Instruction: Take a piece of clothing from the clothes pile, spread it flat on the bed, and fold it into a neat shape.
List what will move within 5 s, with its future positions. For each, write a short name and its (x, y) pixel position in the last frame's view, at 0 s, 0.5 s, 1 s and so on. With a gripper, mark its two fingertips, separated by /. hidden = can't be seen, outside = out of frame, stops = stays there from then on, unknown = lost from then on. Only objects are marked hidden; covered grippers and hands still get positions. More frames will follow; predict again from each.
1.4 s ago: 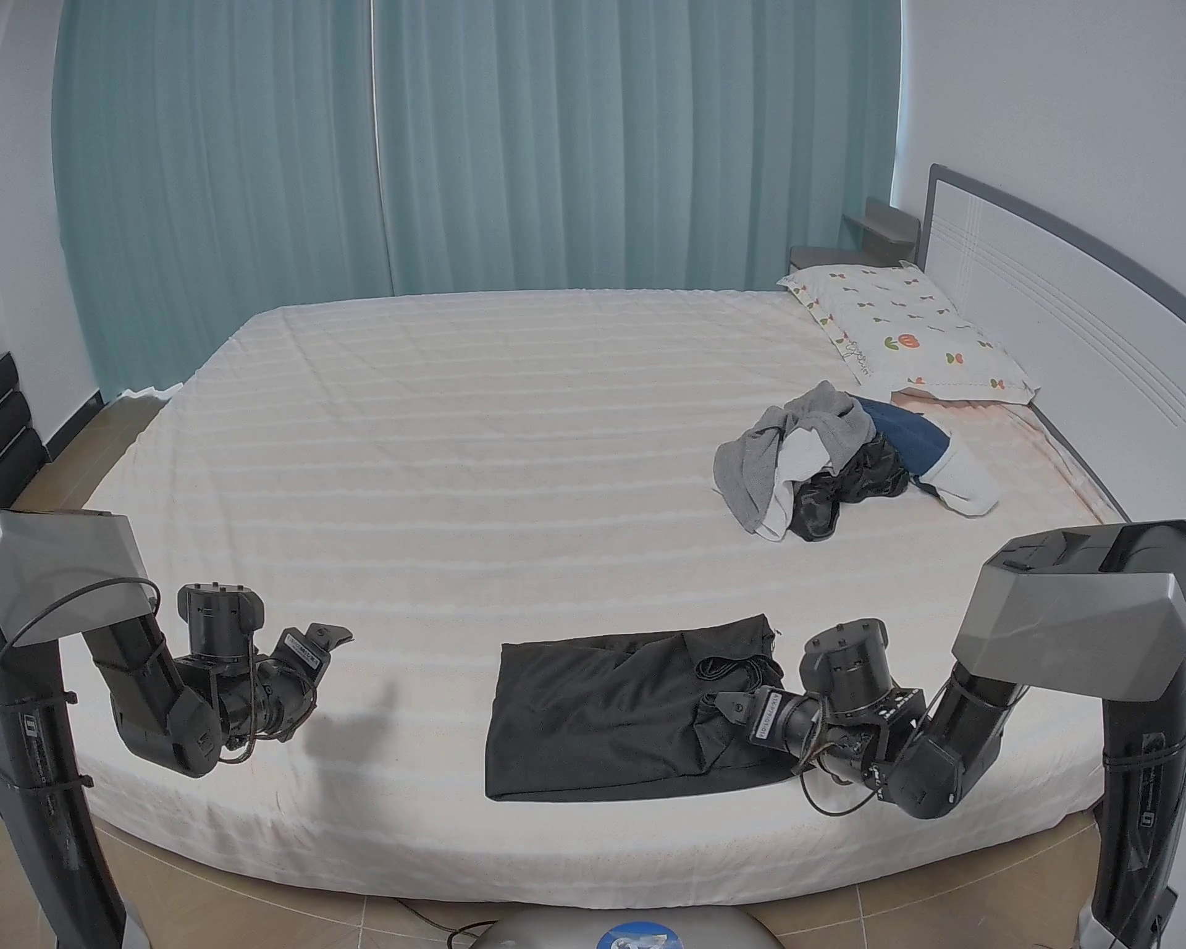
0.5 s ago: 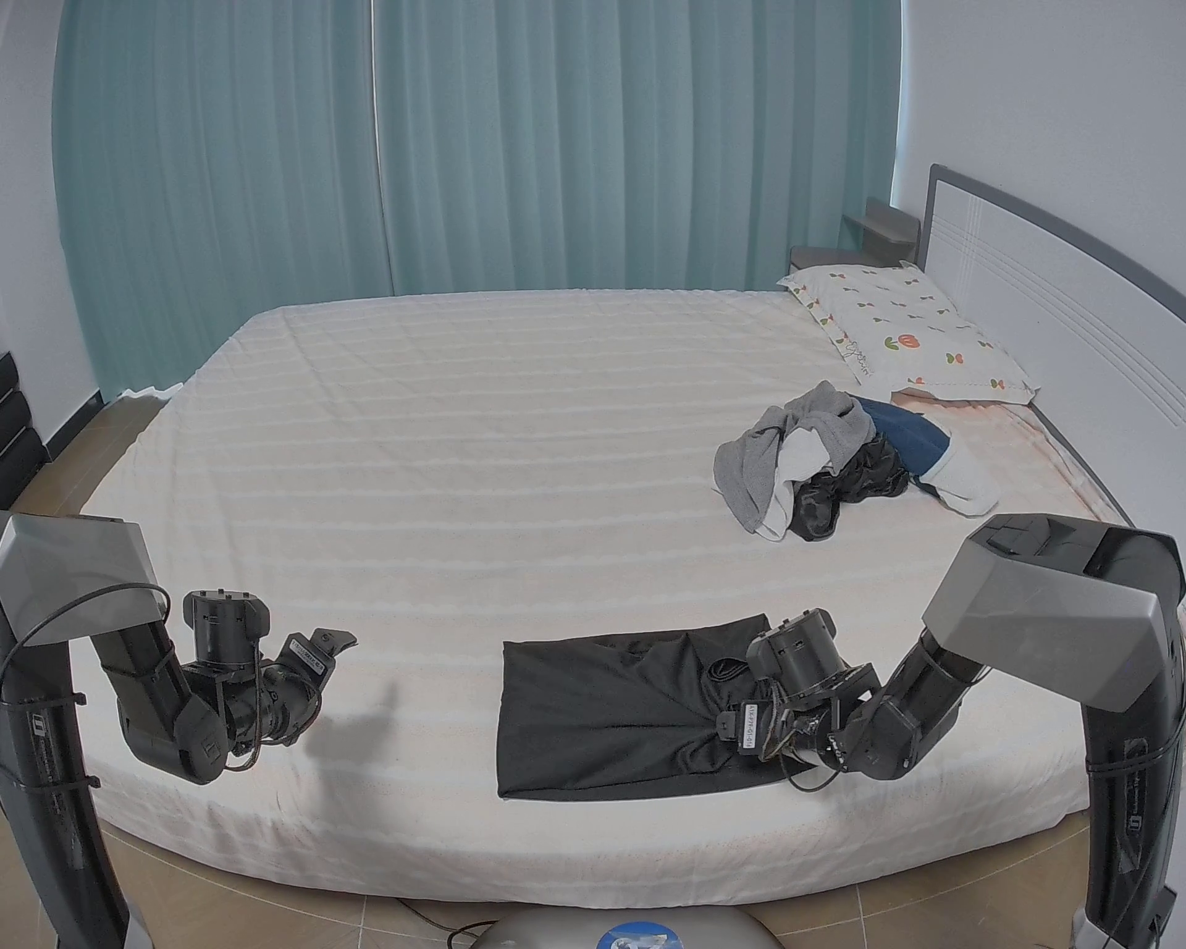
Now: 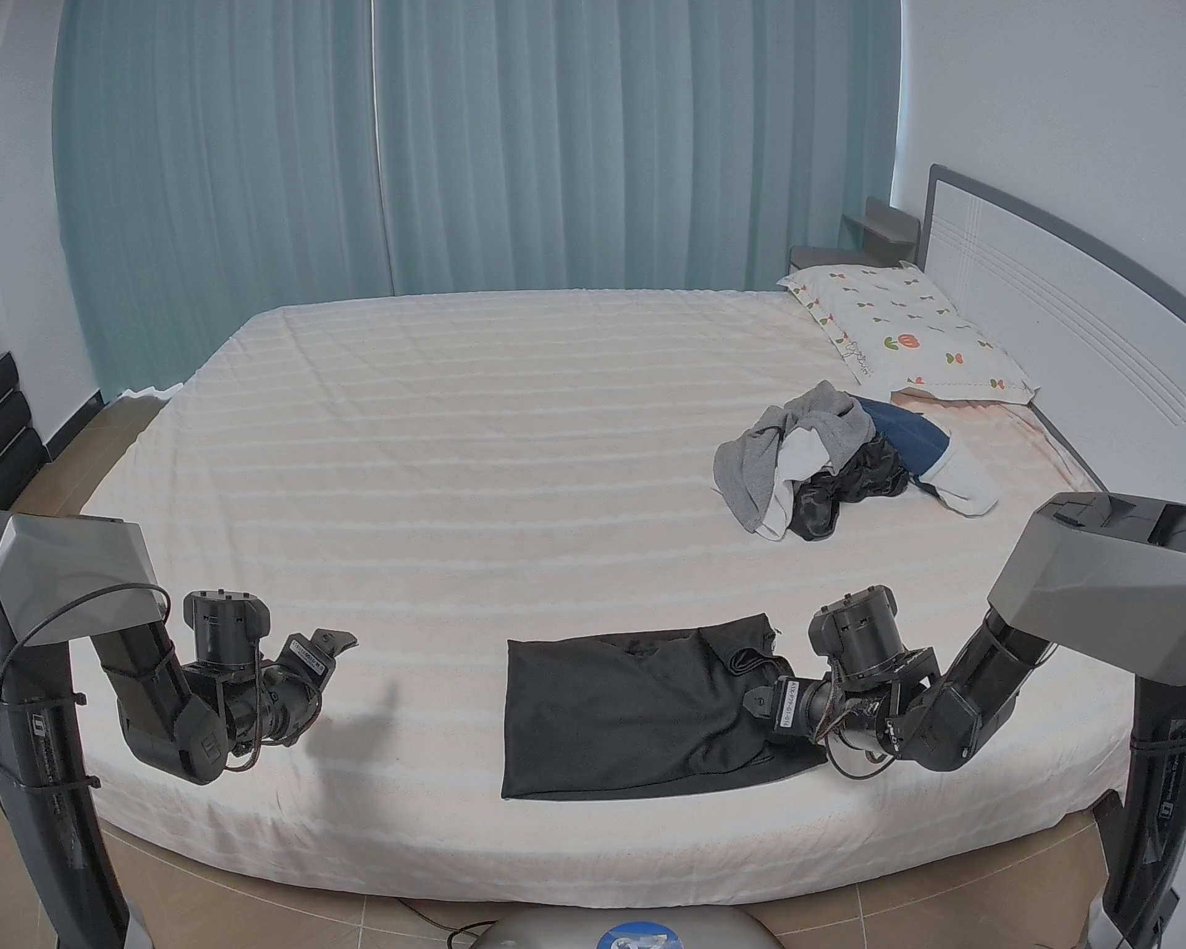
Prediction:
robot's right gripper: (754, 690)/(834, 700) (787, 726)/(867, 725) (760, 641)/(833, 674) (691, 620)/(753, 669) (670, 627)/(732, 674) (692, 584)/(751, 632) (731, 575)/(788, 618) (723, 581)/(778, 615) (757, 600)/(760, 602) (777, 598)/(780, 600) (762, 591)/(805, 620)

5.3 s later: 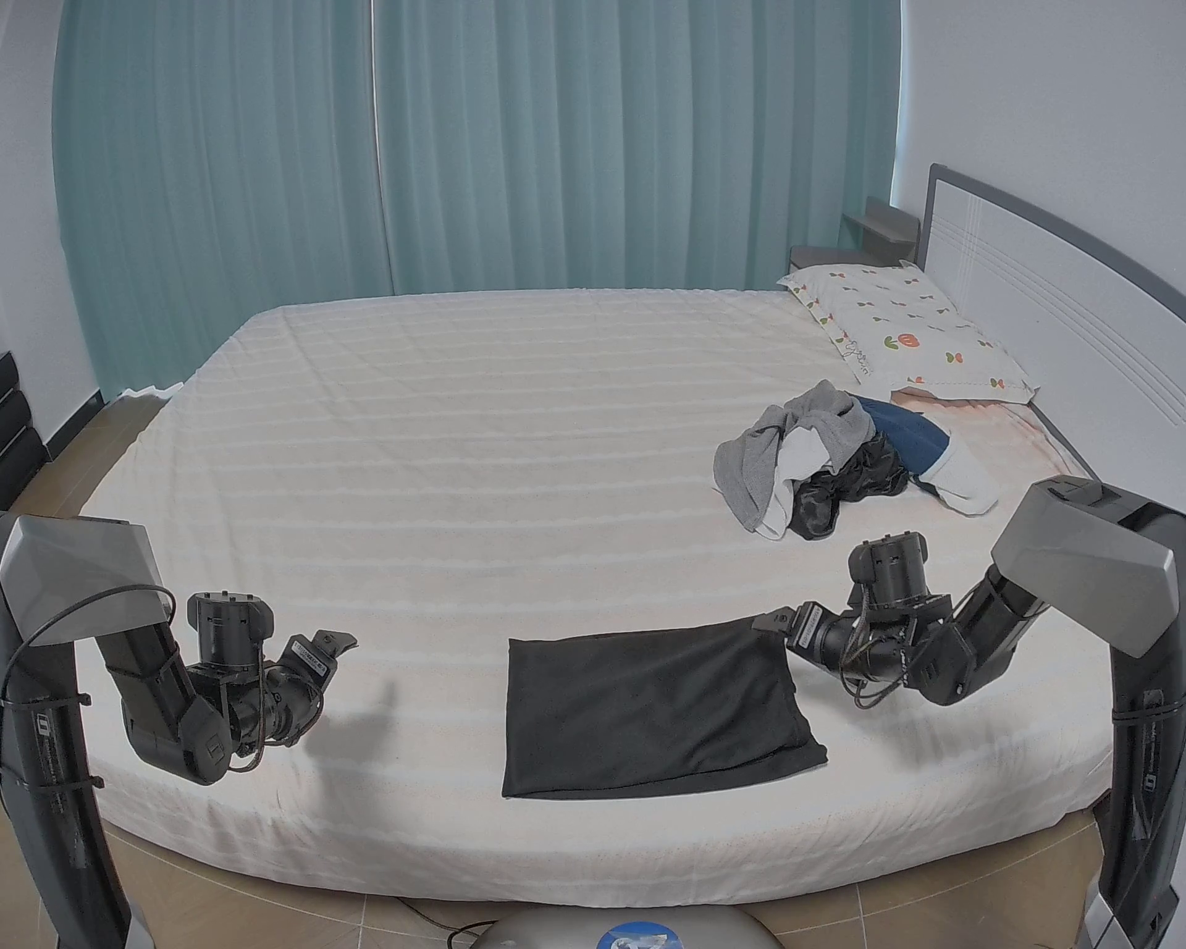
black trousers: (656, 710) (656, 710) (656, 710) (657, 710) (659, 710) (660, 710) (660, 709) (645, 709) (607, 714) (578, 719) (578, 719)
robot's left gripper: (317, 704)/(353, 640) (317, 705)/(353, 641) (317, 704)/(353, 640) (317, 705)/(353, 641) (317, 706)/(353, 641) (317, 706)/(353, 642) (323, 707)/(361, 643) (359, 716)/(402, 653) (374, 713)/(422, 655) (399, 719)/(463, 681) (419, 718)/(484, 683)
robot's right gripper: (761, 621)/(821, 657) (750, 679)/(813, 704) (756, 698)/(802, 714) (794, 712)/(797, 713) (806, 728)/(809, 729) (801, 731)/(824, 736) (810, 654)/(858, 709) (855, 623)/(880, 692) (851, 640)/(876, 706) (846, 654)/(874, 717) (845, 658)/(874, 720)

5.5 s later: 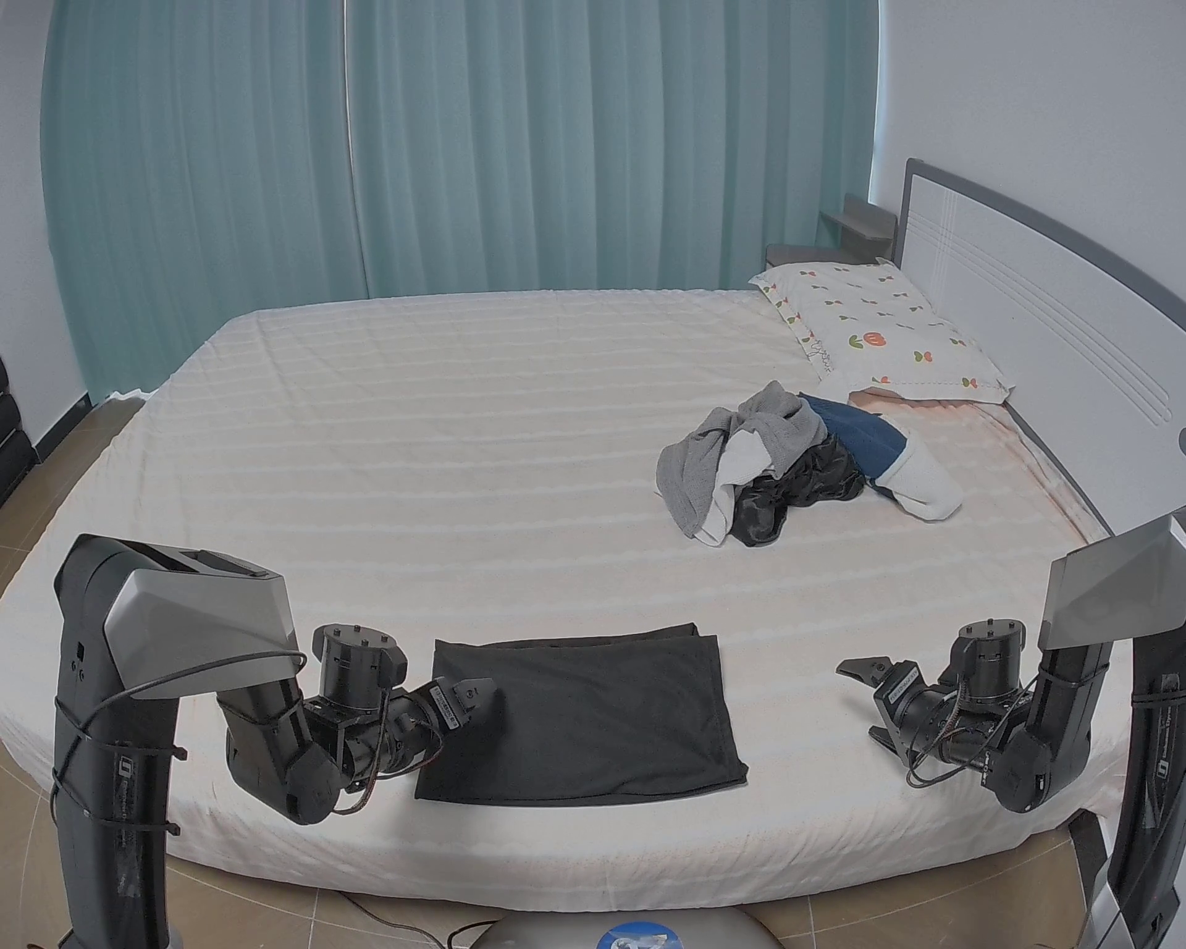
black trousers: (578, 719) (577, 719) (577, 719) (581, 720) (587, 724) (583, 730) (580, 736) (582, 749) stops
robot's left gripper: (424, 716)/(490, 684) (451, 707)/(465, 700) (446, 702)/(451, 699) (444, 706)/(449, 703) (437, 710)/(441, 707) (432, 715)/(436, 712) (428, 726)/(432, 723) (426, 748)/(453, 734) (406, 741)/(467, 697) (360, 682)/(413, 628) (267, 606)/(323, 550)
robot's right gripper: (844, 660)/(873, 721) (844, 661)/(873, 722) (844, 662)/(873, 723) (844, 663)/(874, 724) (844, 663)/(873, 723) (844, 663)/(873, 724) (844, 663)/(873, 724) (844, 663)/(874, 724) (844, 663)/(874, 724) (842, 661)/(881, 713) (909, 589)/(966, 621)

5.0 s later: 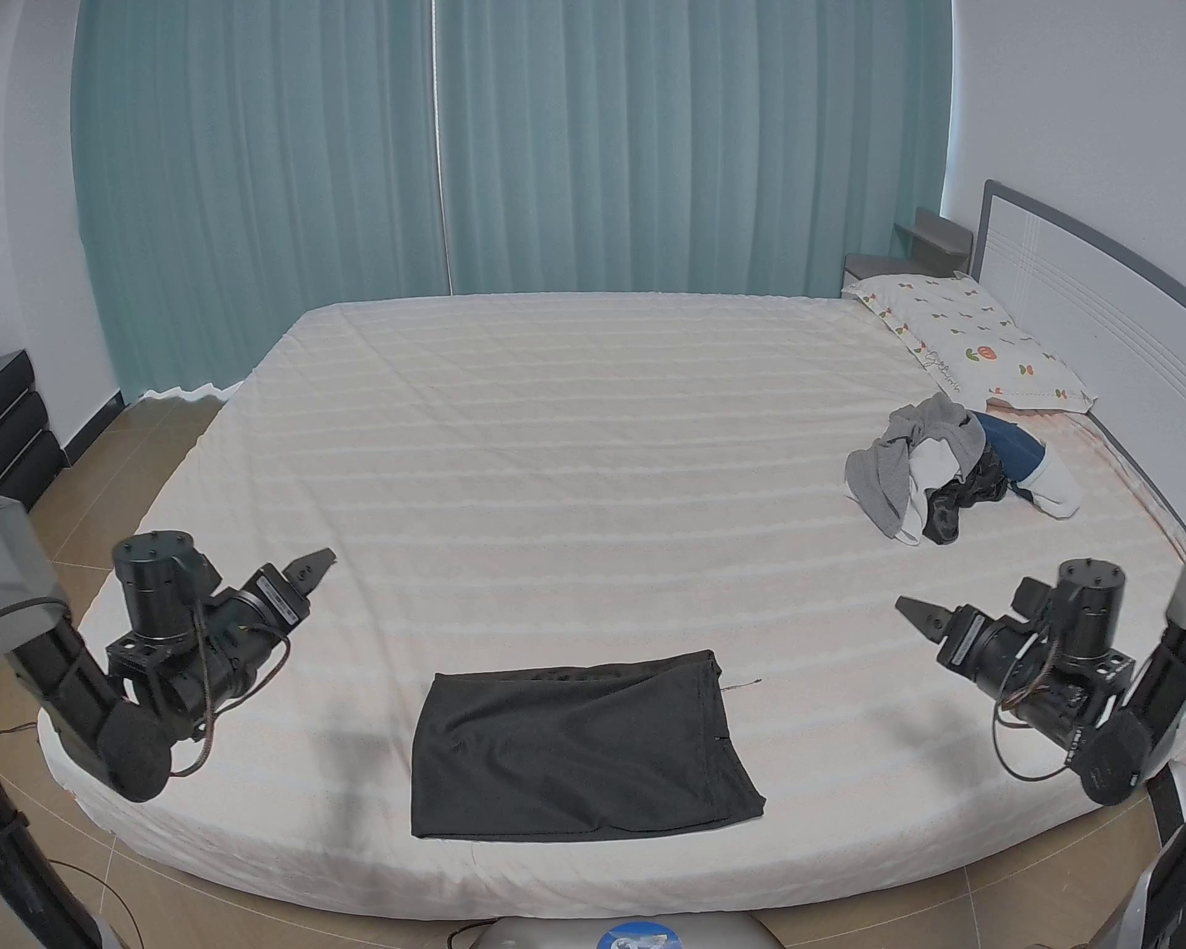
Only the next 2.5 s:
robot's left gripper: (267, 606)/(323, 550) (111, 526)/(170, 477) outside/(46, 616) (0, 738)/(66, 774) (59, 791)/(141, 836) (53, 789)/(134, 831)
robot's right gripper: (909, 589)/(966, 621) (1039, 577)/(1096, 584) (1123, 712)/(1176, 677) (1129, 780)/outside (1112, 799)/(1176, 755) (1112, 799)/(1176, 755)

